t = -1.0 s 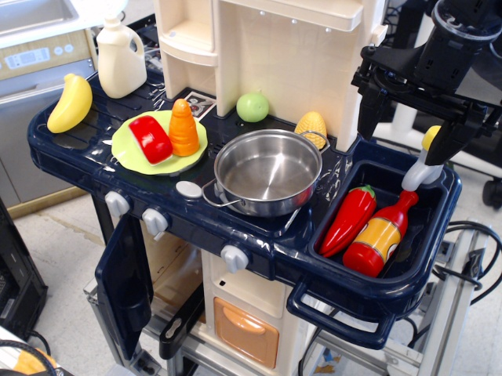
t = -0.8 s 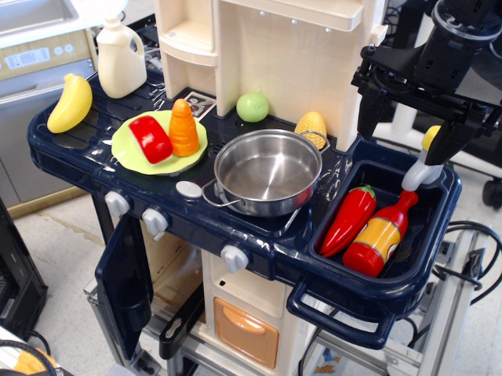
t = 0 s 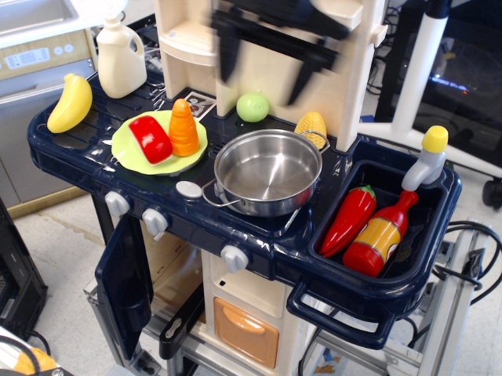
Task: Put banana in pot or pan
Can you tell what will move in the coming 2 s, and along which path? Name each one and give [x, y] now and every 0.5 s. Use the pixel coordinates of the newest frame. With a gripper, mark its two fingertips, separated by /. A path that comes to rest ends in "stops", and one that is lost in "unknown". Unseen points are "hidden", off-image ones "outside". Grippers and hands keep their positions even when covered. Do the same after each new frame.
black robot gripper: [224, 81]/[291, 104] [96, 59]/[149, 79] [43, 78]/[84, 96] [48, 92]/[85, 107] [56, 103]/[87, 112]

